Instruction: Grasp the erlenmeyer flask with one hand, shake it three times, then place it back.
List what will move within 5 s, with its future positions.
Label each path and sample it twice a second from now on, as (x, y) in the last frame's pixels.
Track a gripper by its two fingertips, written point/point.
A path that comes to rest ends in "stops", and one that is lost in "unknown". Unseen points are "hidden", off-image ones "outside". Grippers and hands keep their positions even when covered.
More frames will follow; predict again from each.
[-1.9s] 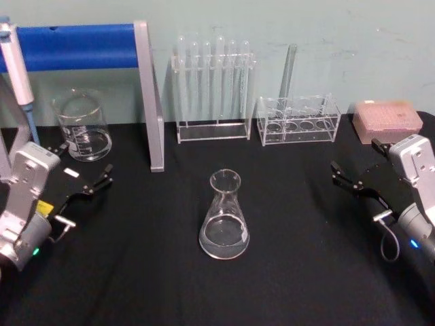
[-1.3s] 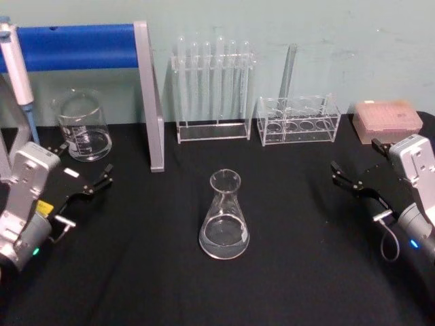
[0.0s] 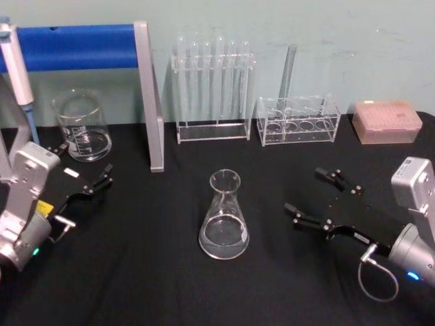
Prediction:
glass erlenmeyer flask: (224, 217) (224, 217) (224, 217) (224, 217) (224, 217) (224, 217) (224, 217) (224, 217) (224, 217) (224, 217) (230, 203)
robot's right gripper: (291, 207)/(321, 173) (260, 220)/(284, 183) (235, 215)/(256, 179) (223, 210)/(243, 175) (214, 209)/(234, 174) (214, 209)/(234, 175) (214, 209)/(234, 174) (216, 205)/(231, 178) (219, 199)/(228, 183) (219, 199)/(228, 183) (217, 194)/(226, 178)

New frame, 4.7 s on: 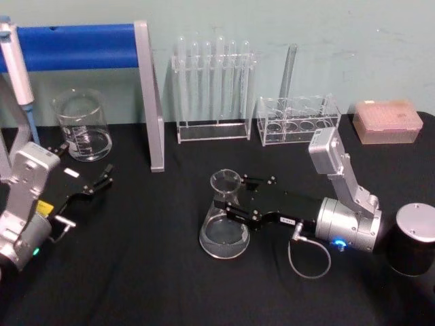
glass erlenmeyer flask: (224, 217) (233, 194) (242, 170) (261, 155) (278, 148) (262, 148) (214, 160) (210, 166) (269, 155) (327, 145) (222, 154)
robot's right gripper: (219, 199)/(228, 183) (216, 188)/(225, 172) (235, 151)/(248, 136) (263, 132)/(278, 118) (281, 127)/(298, 115) (276, 124)/(294, 113) (201, 144)/(216, 129) (200, 139)/(216, 125) (301, 120)/(321, 113) (330, 121)/(351, 116) (223, 132)/(240, 121)

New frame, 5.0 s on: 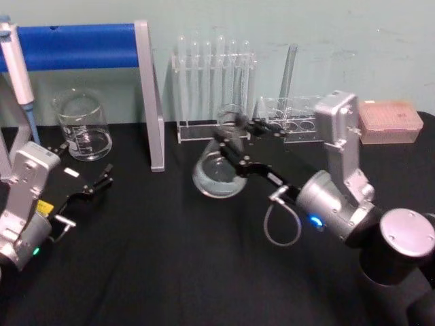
glass erlenmeyer flask: (222, 154) (239, 146) (283, 139) (318, 136) (289, 137) (279, 138) (269, 139) (264, 146) (255, 153) (226, 163) (211, 175)
robot's right gripper: (223, 132)/(240, 121) (199, 135)/(215, 122) (295, 112)/(314, 105) (339, 113)/(360, 107) (253, 119)/(270, 109) (199, 131)/(215, 118) (270, 117)/(288, 108) (324, 117)/(344, 110) (243, 133)/(260, 122) (202, 148)/(217, 134) (209, 149)/(223, 135)

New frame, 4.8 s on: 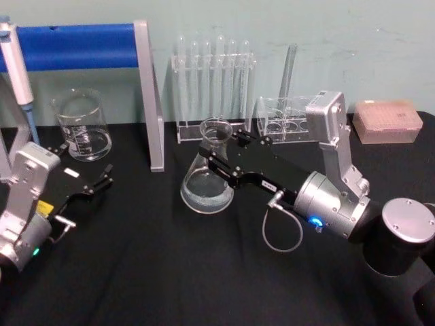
glass erlenmeyer flask: (209, 169) (213, 183) (217, 198) (220, 212) (220, 215) (220, 218) (220, 219) stops
robot's right gripper: (206, 147)/(221, 134) (210, 156)/(224, 142) (212, 175)/(224, 161) (217, 192)/(227, 177) (216, 197)/(226, 182) (216, 199)/(226, 184) (216, 199)/(226, 184) stops

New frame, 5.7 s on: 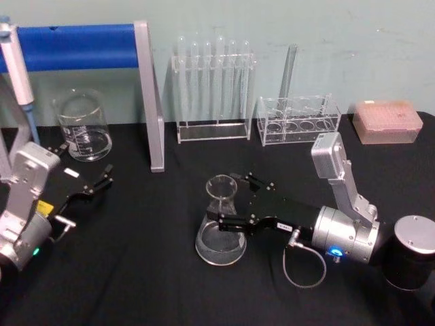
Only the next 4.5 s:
robot's right gripper: (212, 211)/(233, 179) (212, 211)/(233, 179) (212, 211)/(233, 179) (216, 217)/(237, 185) (253, 213)/(278, 184) (305, 166)/(340, 146) (313, 151)/(352, 136) (304, 169)/(340, 156) (303, 173)/(339, 160) (302, 173)/(339, 160)

